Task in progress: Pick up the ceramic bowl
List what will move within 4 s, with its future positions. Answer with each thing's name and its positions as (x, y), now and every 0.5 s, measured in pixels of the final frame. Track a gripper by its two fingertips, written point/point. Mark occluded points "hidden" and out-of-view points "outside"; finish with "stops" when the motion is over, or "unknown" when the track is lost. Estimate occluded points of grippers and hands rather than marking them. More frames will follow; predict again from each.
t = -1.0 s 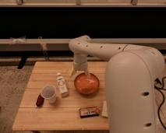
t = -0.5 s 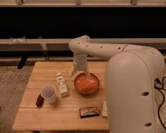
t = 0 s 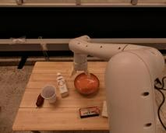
orange ceramic bowl: (87, 84) (87, 84) (87, 84) (87, 84) (87, 84) (86, 83) (85, 82) (84, 77) (84, 70)
robot's right gripper: (71, 78)/(88, 77) (71, 78)/(88, 77) (71, 78)/(88, 77) (80, 76)/(96, 76) (88, 76)/(103, 77) (89, 81)/(98, 81) (94, 82)/(95, 82) (95, 77)/(96, 78) (95, 71)/(96, 71)

